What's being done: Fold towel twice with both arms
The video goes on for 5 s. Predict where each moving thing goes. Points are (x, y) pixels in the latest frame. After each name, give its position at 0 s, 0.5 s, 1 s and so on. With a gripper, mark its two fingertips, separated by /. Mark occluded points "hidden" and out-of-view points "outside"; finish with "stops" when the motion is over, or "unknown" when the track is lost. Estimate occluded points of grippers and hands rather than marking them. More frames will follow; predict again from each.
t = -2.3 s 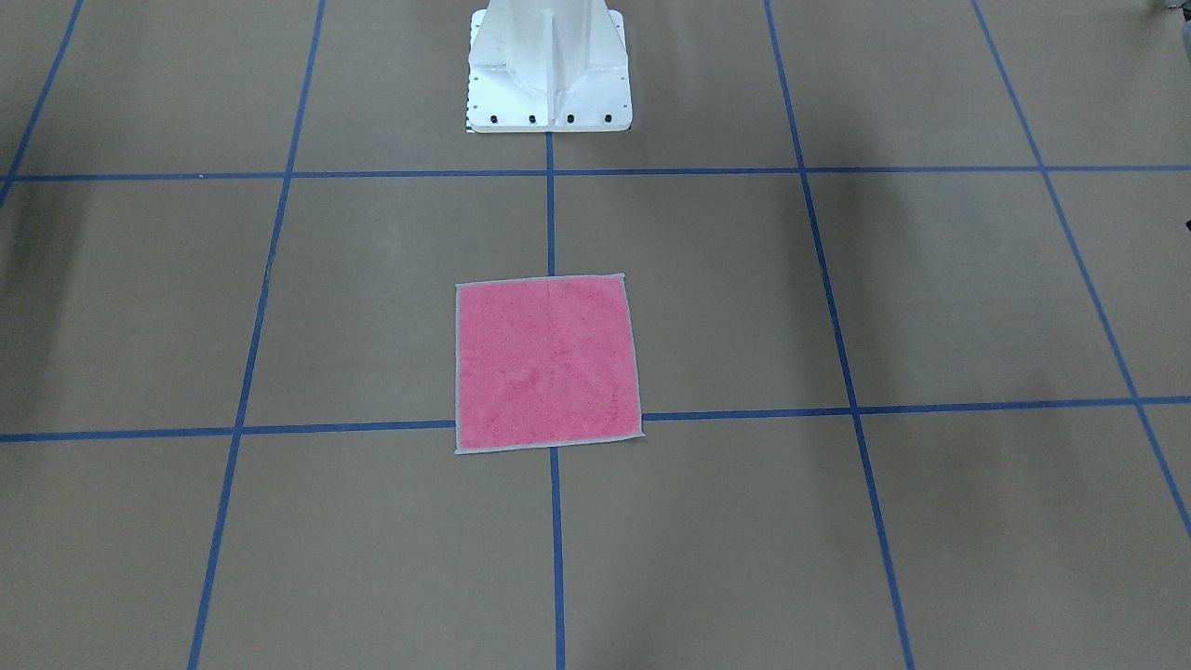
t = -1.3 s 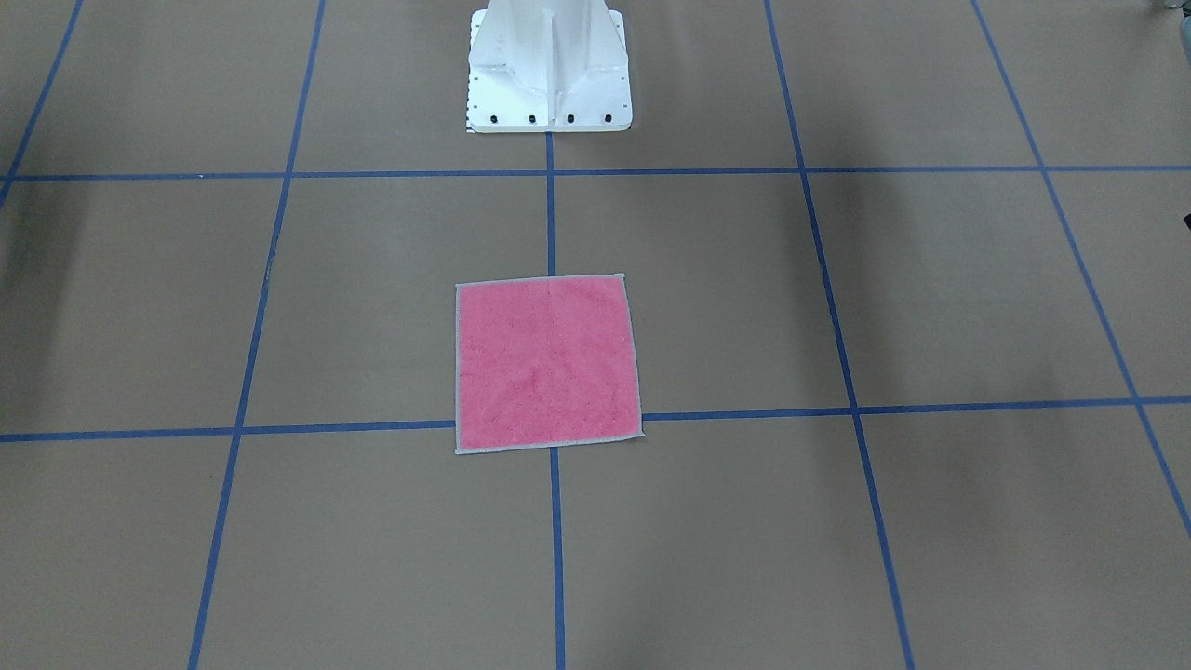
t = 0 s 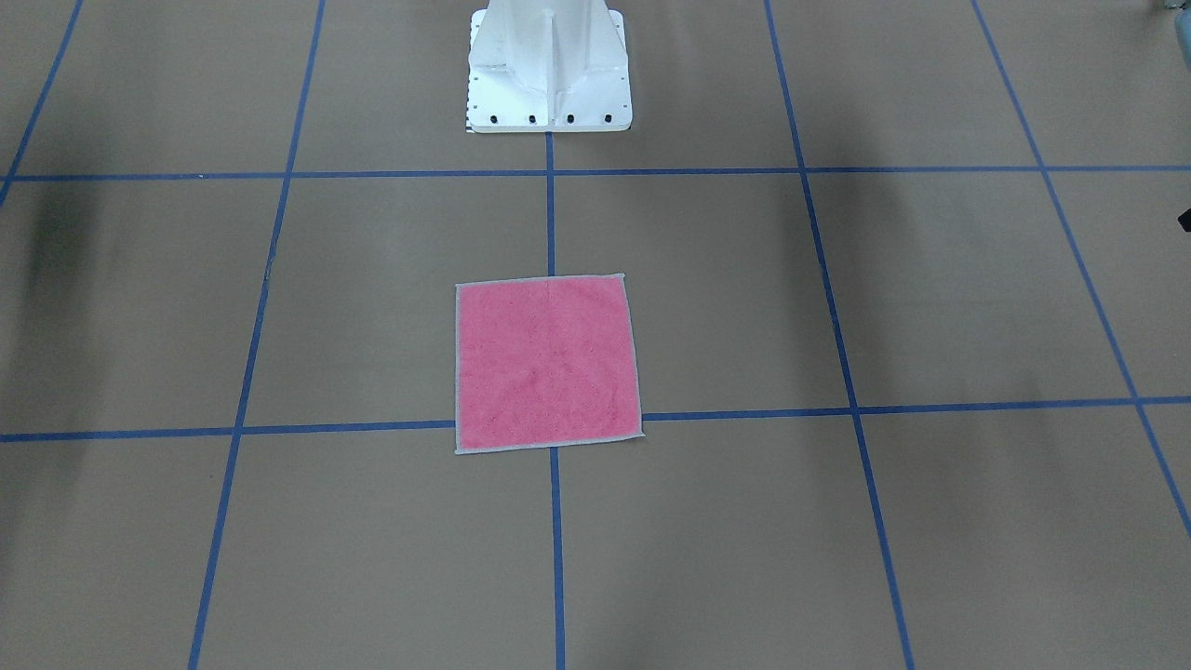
robot's left gripper: outside/(1184, 228) outside/(1186, 229) outside/(1187, 235) outside/(1133, 263) (1153, 277)/(1088, 274) (1130, 272)/(1070, 268) stops
robot's right gripper: outside (125, 323)/(66, 330) (291, 326)/(237, 323) (425, 292)/(376, 282) (479, 290)/(435, 274) (482, 293)/(454, 280) (474, 297)/(451, 285) stops

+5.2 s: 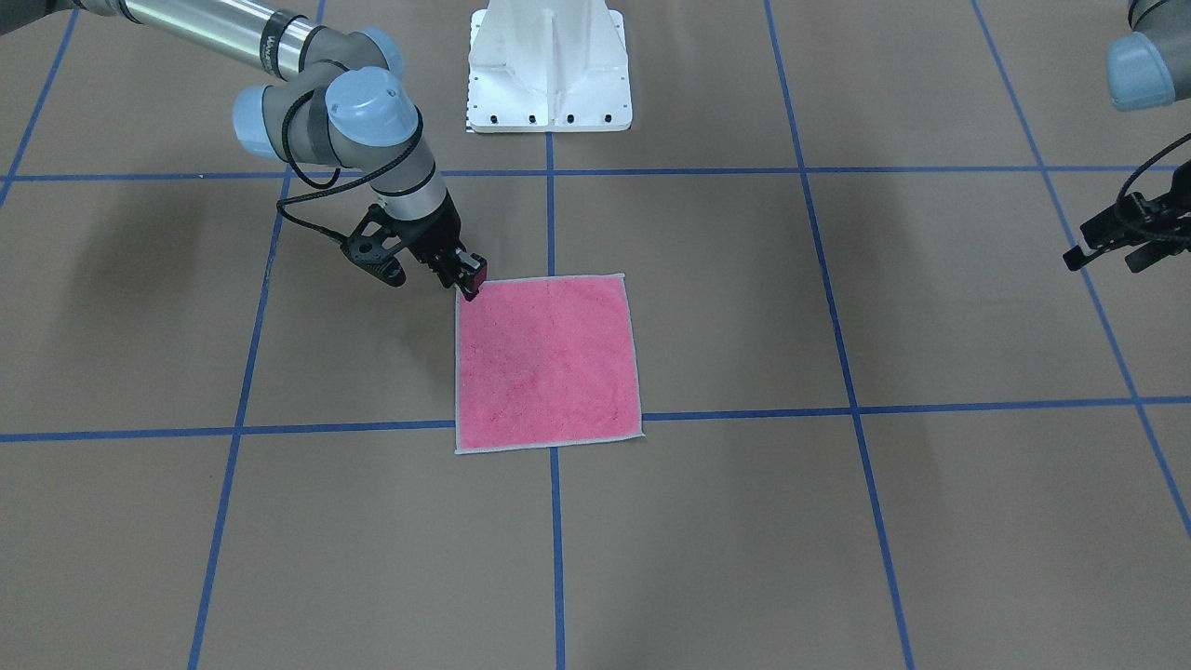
robot's left gripper: (1127, 268)/(1070, 265) (1127, 268)/(1070, 265) (1127, 268)/(1069, 265) (1109, 271)/(1055, 271) (977, 295)/(928, 303) (768, 289)/(721, 301) (663, 277)/(618, 286) (630, 281)/(592, 289) (625, 280)/(600, 285) stops
robot's right gripper: (472, 296)/(452, 284) (466, 294)/(455, 287) (463, 289)/(463, 289) (466, 282)/(465, 282) (458, 274)/(457, 274) stops

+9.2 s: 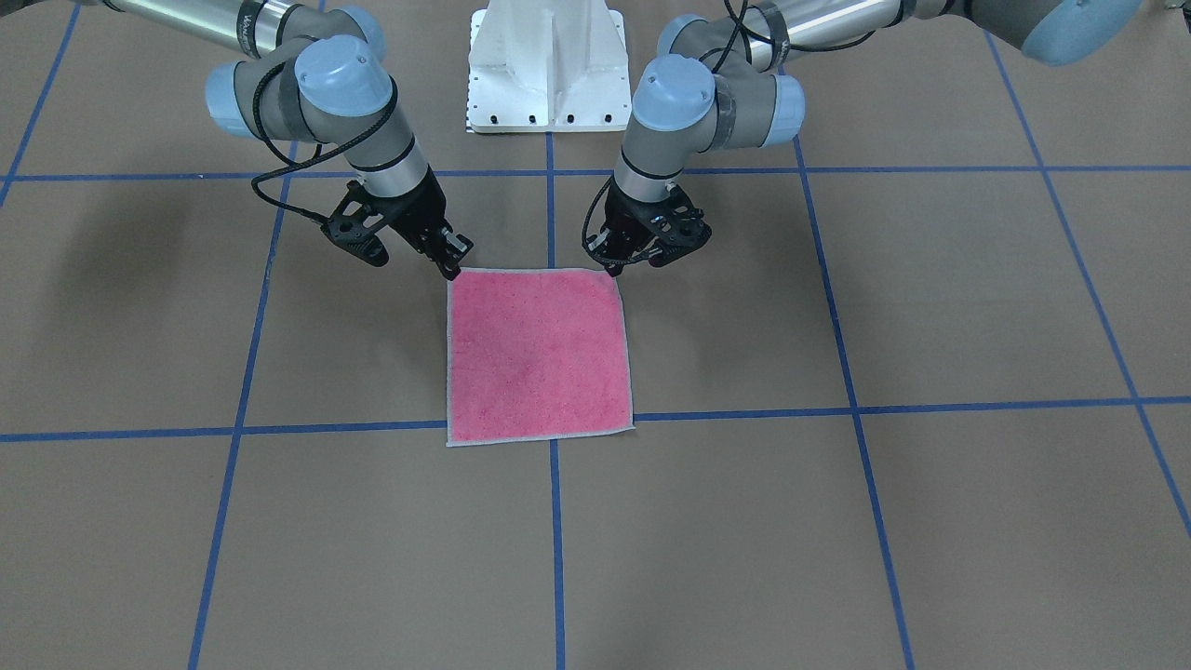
pink and grey towel: (538, 352) (537, 352) (535, 349) (531, 340) (529, 334) (528, 329) (527, 330) (528, 344) (528, 356) stops
robot's left gripper: (612, 273)/(607, 275) (605, 269)/(605, 269) (601, 264)/(601, 264) (604, 253)/(604, 253) (607, 239)/(607, 239) (601, 234)/(600, 235) (610, 263)/(610, 263) (612, 305)/(612, 305) (613, 340)/(613, 340) (621, 362)/(621, 362) (622, 371)/(622, 371)
robot's right gripper: (454, 276)/(453, 276) (451, 278)/(451, 277) (451, 278)/(451, 278) (445, 265)/(444, 265) (442, 250)/(441, 249) (447, 242)/(447, 242) (446, 273)/(446, 273) (446, 306)/(446, 306) (447, 341)/(446, 341) (449, 359)/(448, 359) (449, 367)/(448, 367)

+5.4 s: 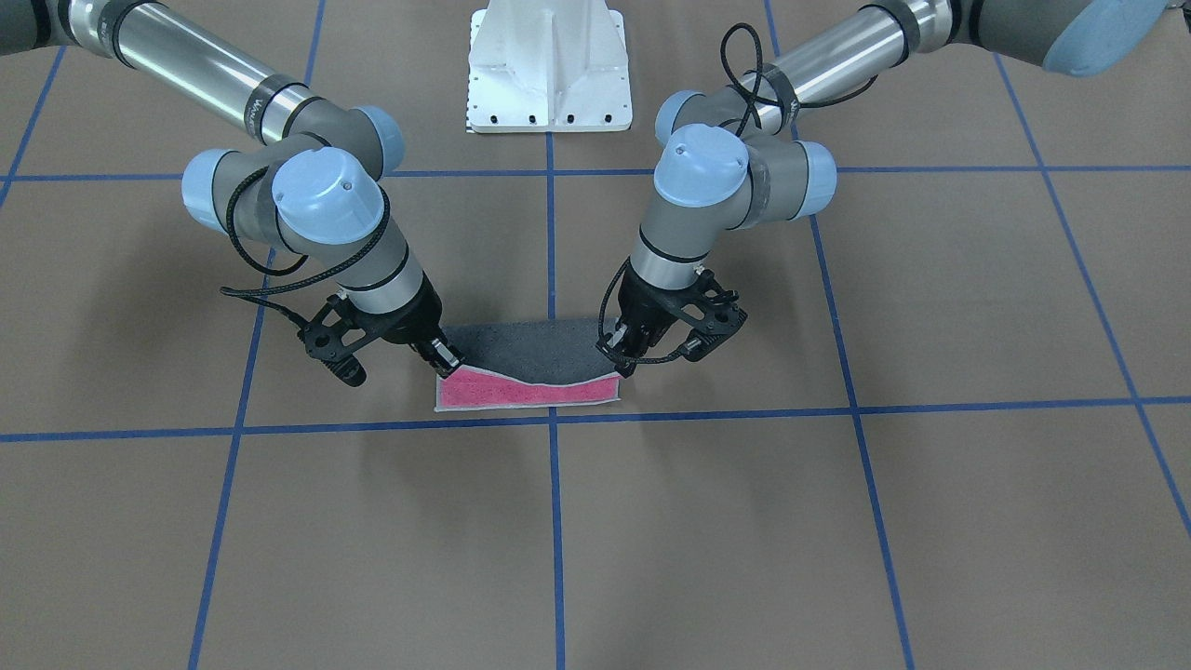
pink and grey towel: (527, 363) (527, 363) (527, 364) (527, 364) (527, 365) (527, 365) (527, 365) (527, 364) (527, 362) (527, 360) (530, 336)
robot's left gripper: (622, 374)/(621, 375) (619, 379)/(618, 379) (624, 381)/(612, 389) (649, 376)/(604, 408) (658, 376)/(612, 410) (661, 376)/(616, 411) (659, 376)/(615, 411) stops
robot's right gripper: (447, 373)/(447, 373) (445, 376)/(444, 376) (442, 381)/(439, 379) (453, 393)/(425, 367) (455, 381)/(420, 344) (466, 359)/(447, 324) (466, 347)/(452, 319) (462, 343)/(450, 319) (462, 334)/(457, 325) (463, 324)/(463, 323) (467, 289)/(467, 289)

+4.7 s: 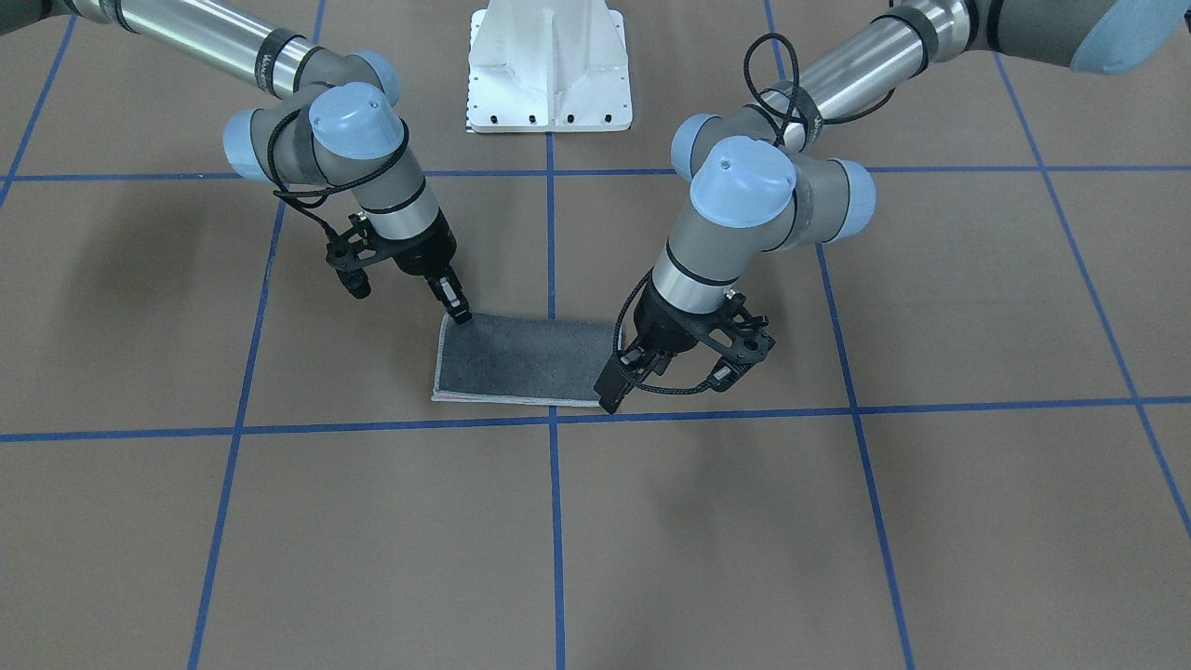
pink and grey towel: (527, 359) (532, 326) (537, 292) (542, 264) (543, 260) (544, 257) (545, 255) (545, 256) (545, 257) (548, 265) (551, 274)
robot's left gripper: (652, 375)/(607, 409) (651, 373)/(605, 407) (649, 366)/(602, 399) (647, 358)/(600, 389) (652, 345)/(606, 375) (629, 280)/(582, 298) (629, 251)/(585, 267) (616, 263)/(581, 276) (599, 274)/(591, 277) (592, 285)/(591, 286) (581, 322)/(580, 322)
robot's right gripper: (464, 320)/(463, 319) (473, 270)/(472, 270) (503, 220)/(503, 220) (523, 196)/(522, 195) (534, 194)/(522, 176) (486, 250)/(458, 206) (448, 291)/(418, 247) (442, 302)/(414, 257) stops

